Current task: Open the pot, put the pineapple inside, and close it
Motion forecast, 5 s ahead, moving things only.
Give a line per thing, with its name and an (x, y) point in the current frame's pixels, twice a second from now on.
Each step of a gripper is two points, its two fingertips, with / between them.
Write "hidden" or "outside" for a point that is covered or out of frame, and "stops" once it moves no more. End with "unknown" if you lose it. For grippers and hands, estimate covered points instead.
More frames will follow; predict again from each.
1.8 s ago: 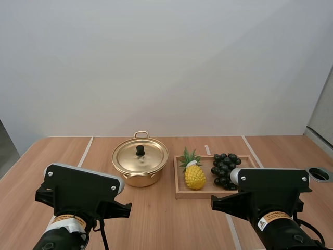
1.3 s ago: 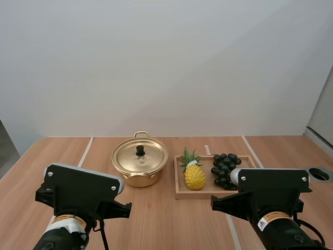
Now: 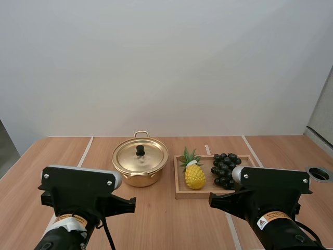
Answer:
robot's left gripper: (104, 178)/(104, 178) (96, 178)/(116, 178) (90, 178)/(122, 178) (90, 178)/(122, 178) (85, 167)/(119, 170) (9, 45)/(74, 50) outside outside (130, 56)/(152, 66) (133, 98)/(151, 106) (133, 127)/(149, 136)
robot's right gripper: (239, 185)/(239, 185) (240, 185)/(240, 185) (241, 186)/(241, 186) (241, 186)/(250, 186) (231, 182)/(263, 184) (250, 121)/(292, 117) (249, 131)/(289, 131) (235, 126)/(270, 122) (240, 141)/(274, 138) (245, 143)/(280, 141) (246, 144)/(281, 142)

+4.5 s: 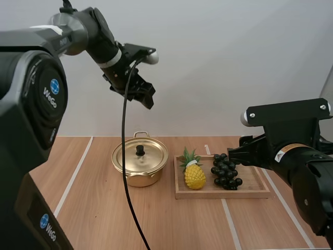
gold pot lid with black knob: (140, 155) (140, 155) (140, 155) (140, 155) (140, 155) (141, 155) (142, 125) (143, 95) hidden hidden hidden
robot's left gripper: (133, 98)/(151, 106) (133, 127)/(149, 136) (135, 141)/(150, 151) (133, 147)/(146, 157) (136, 146)/(149, 155) (139, 151)/(145, 155) (139, 146)/(144, 150) (135, 30)/(143, 35) outside stops
robot's right gripper: (245, 143)/(280, 141) (246, 144)/(281, 142) (245, 144)/(280, 142) (245, 145)/(280, 143) (245, 145)/(280, 143) (245, 145)/(280, 143) (245, 145)/(280, 143) (245, 145)/(280, 143) (241, 143)/(276, 143) (191, 158)/(216, 158) (188, 155)/(210, 154)

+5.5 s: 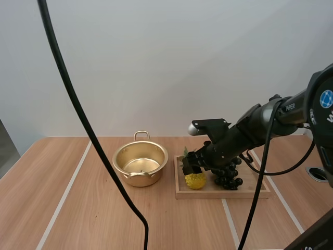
yellow toy pineapple: (193, 171) (194, 170) (193, 162) (174, 116) (138, 132) (140, 153) (143, 154) (145, 154) (146, 156) (143, 164) (143, 164)
robot's right gripper: (184, 172)/(204, 168) (184, 180)/(204, 174) (184, 174)/(202, 168) (169, 122)/(189, 119) (125, 150)/(143, 138) (133, 172)/(148, 159) (136, 170)/(151, 156) (140, 171)/(153, 156) (140, 172)/(154, 157) (140, 170)/(154, 153) (162, 113)/(183, 100)

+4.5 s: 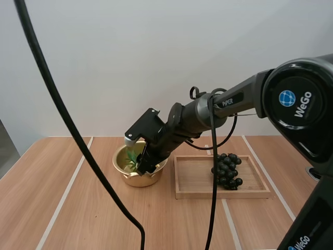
gold pot lid with black knob: hidden hidden hidden hidden (136, 127) (139, 138) (141, 149) (142, 156) stops
robot's left gripper: outside outside outside (123, 33)/(132, 39) (135, 120)/(140, 124) (136, 138)/(142, 142) (140, 145)/(146, 148) (140, 152)/(145, 155) (138, 152)/(143, 155) (134, 150)/(147, 159) (116, 48)/(141, 56)
robot's right gripper: (140, 170)/(154, 153) (162, 113)/(183, 100) (217, 65)/(247, 61) (219, 65)/(251, 61) (219, 66)/(251, 61) (220, 66)/(252, 61) (221, 67)/(254, 61) (221, 67)/(254, 61) (221, 67)/(254, 61) (221, 68)/(253, 62) (220, 76)/(252, 69)

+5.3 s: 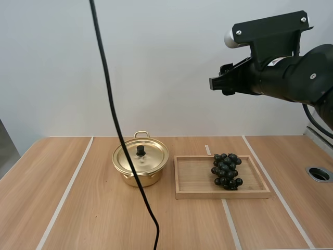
robot's left gripper: outside outside (39, 54)/(89, 56) (66, 120)/(105, 121) (78, 167)/(112, 167) (83, 176)/(116, 176) (82, 175)/(116, 175) (82, 175)/(116, 175) (98, 176)/(100, 176) stops
robot's right gripper: (221, 77)/(253, 71) (223, 66)/(256, 66) (236, 80)/(270, 82) (226, 135)/(256, 135) (226, 152)/(257, 148) (223, 152)/(253, 147) (222, 155)/(252, 150) (221, 178)/(251, 175) (218, 187)/(249, 184) (218, 187)/(249, 184) (233, 185)/(233, 185)

